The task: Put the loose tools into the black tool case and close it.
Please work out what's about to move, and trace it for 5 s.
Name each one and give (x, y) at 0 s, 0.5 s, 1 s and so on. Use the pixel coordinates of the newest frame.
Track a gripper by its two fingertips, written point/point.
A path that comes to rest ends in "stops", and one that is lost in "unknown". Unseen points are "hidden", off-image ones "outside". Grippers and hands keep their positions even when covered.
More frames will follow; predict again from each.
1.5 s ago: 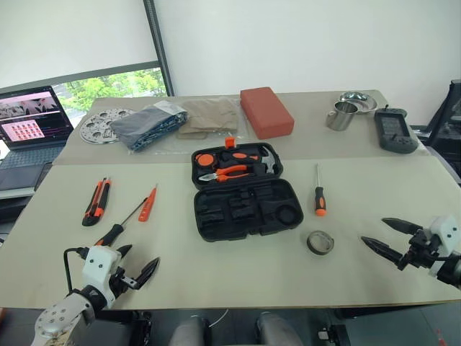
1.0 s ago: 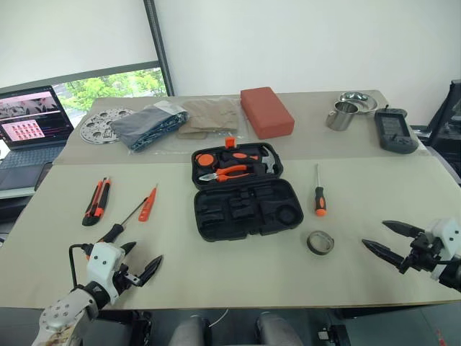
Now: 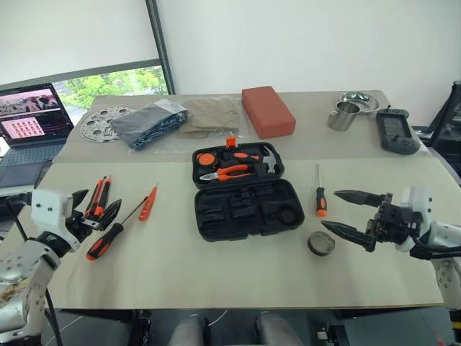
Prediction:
black and orange screwdriver: (114, 232) (115, 231) (115, 230) (118, 216) (137, 195) (192, 195) (236, 195) stops
black and orange screwdriver: (321, 197) (322, 197) (323, 198) (323, 198) (325, 199) (327, 199) (329, 200) (330, 200) (331, 200) stops
orange and black utility knife: (97, 201) (98, 200) (99, 198) (99, 198) (101, 197) (103, 197) (106, 195) (107, 195) (107, 195) (110, 194) (112, 193)
left gripper: (89, 190)/(121, 199) (93, 212)/(121, 222) (97, 234)/(121, 244) (106, 224)/(120, 230) (129, 202)/(138, 208) (185, 196)/(189, 203) (229, 191)/(229, 199) (230, 188)/(229, 199) (233, 178)/(230, 200) (239, 183)/(237, 196) (243, 187)/(243, 192)
right gripper: (333, 192)/(321, 221) (335, 204)/(325, 236) (336, 215)/(330, 252) (352, 217)/(349, 254) (364, 215)/(360, 250) (378, 209)/(367, 241) (392, 203)/(375, 233) stops

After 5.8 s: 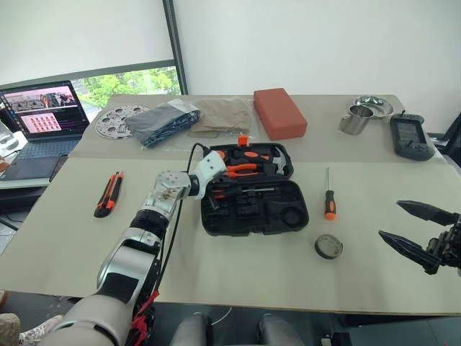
black and orange screwdriver: (234, 192) (232, 192) (230, 192) (227, 191) (226, 191) (224, 191) (223, 192) (221, 191) stops
black and orange screwdriver: (330, 200) (327, 199) (326, 198) (302, 183) (275, 186) (266, 198) (266, 202) (262, 198) (258, 195) stops
orange voltage tester pen: hidden (156, 200) (154, 200) (151, 201) (149, 202) (148, 203) (146, 203) (144, 204) stops
orange and black utility knife: (109, 195) (105, 196) (103, 196) hidden (97, 199) (96, 200) (94, 200) hidden hidden hidden hidden
left gripper: (241, 185)/(241, 191) (214, 154)/(222, 183) (201, 165)/(211, 199) (182, 180)/(191, 213) (162, 186)/(174, 218) (152, 189)/(167, 222) (149, 192)/(166, 224) (150, 191)/(166, 223) stops
right gripper: (396, 203)/(379, 231) (349, 196)/(334, 200) (333, 199)/(322, 203) (308, 182)/(302, 191) (282, 181)/(281, 194) (273, 189)/(275, 204) (270, 190)/(275, 207) (265, 179)/(269, 202) (261, 169)/(264, 198) (255, 159)/(258, 183) (248, 179)/(250, 189)

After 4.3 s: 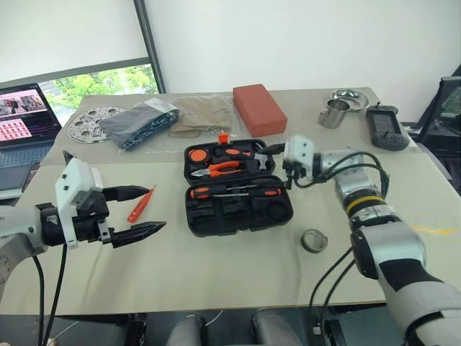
black and orange screwdriver: (218, 191) (218, 191) (219, 191) (220, 191) (223, 191) (228, 190) (228, 190) (230, 190) stops
black and orange screwdriver: (256, 193) (257, 193) (257, 193) (258, 193) (261, 194) (266, 195) (266, 195) (268, 195) stops
orange voltage tester pen: (141, 205) (142, 205) (142, 205) (143, 204) (146, 203) (151, 200) (145, 200) (150, 186) (225, 179) (229, 196) (229, 199)
orange and black utility knife: hidden hidden hidden hidden (94, 199) (99, 196) (100, 197) (102, 195) hidden (106, 192) (106, 192)
left gripper: (151, 190)/(166, 223) (152, 189)/(167, 222) (152, 188)/(166, 220) (146, 189)/(163, 217) (94, 185)/(125, 195) (131, 202)/(156, 210) (139, 201)/(148, 205) (144, 189)/(153, 192) (212, 178)/(215, 189) (216, 191)/(217, 203) (217, 193)/(218, 204)
right gripper: (258, 151)/(261, 181) (251, 171)/(253, 187) (246, 188)/(247, 192) (247, 188)/(248, 192) (279, 165)/(268, 187) (310, 174)/(298, 203) (313, 180)/(303, 208) (315, 182)/(307, 211) (321, 183)/(313, 213) (338, 195)/(329, 226) (340, 196)/(331, 227)

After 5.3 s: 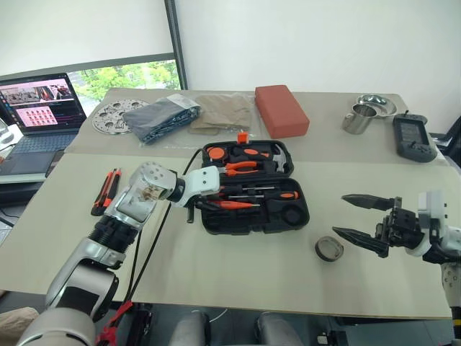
left gripper: (220, 199)/(221, 209) (220, 197)/(220, 208) (224, 195)/(223, 212) (230, 183)/(225, 206) (243, 180)/(241, 192) (237, 191)/(236, 197) (236, 196)/(235, 201) (240, 192)/(239, 197) (238, 178)/(237, 183) (238, 193)/(237, 197) (239, 199)/(238, 203)
right gripper: (341, 197)/(332, 228) (342, 197)/(333, 228) (343, 197)/(335, 229) (344, 195)/(337, 227) (346, 196)/(338, 228) stops

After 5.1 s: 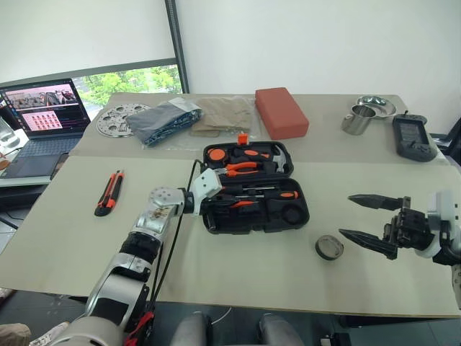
orange and black utility knife: (109, 194) (109, 194) (109, 195) (109, 194) (110, 192) (110, 191) (110, 191) (109, 193) (102, 195) (157, 151) (233, 200)
left gripper: (240, 199)/(238, 203) (243, 200)/(241, 205) (246, 201)/(244, 205) (215, 195)/(215, 199) (163, 184)/(166, 187) (112, 177)/(120, 178) (92, 199)/(115, 200) (96, 197)/(123, 197) (91, 200)/(112, 200) (148, 152)/(161, 163) (223, 193)/(223, 211)
right gripper: (348, 197)/(339, 230) (348, 197)/(338, 229) (348, 197)/(338, 229) (344, 194)/(335, 227) (337, 190)/(330, 223) (331, 188)/(325, 221) (330, 189)/(325, 222) (331, 189)/(328, 223) (336, 188)/(332, 221) (337, 187)/(333, 221) (346, 194)/(340, 226)

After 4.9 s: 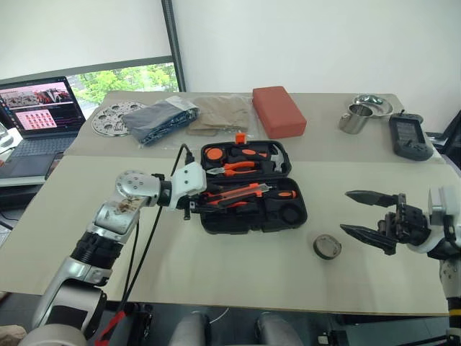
orange and black utility knife: (232, 196) (236, 213) (242, 218) stops
left gripper: (222, 189)/(222, 208) (228, 208)/(227, 224) (235, 213)/(233, 228) (236, 205)/(232, 227) (242, 185)/(238, 215) (251, 199)/(249, 210) (250, 212)/(249, 218) (253, 209)/(252, 214) (257, 207)/(256, 212) stops
right gripper: (345, 193)/(339, 226) (349, 197)/(342, 230) (350, 197)/(342, 230) (350, 195)/(341, 228) (349, 193)/(340, 227) (348, 193)/(339, 226) (348, 194)/(338, 227) (348, 194)/(338, 227) (349, 194)/(340, 227) (351, 195)/(341, 228) (353, 198)/(343, 229)

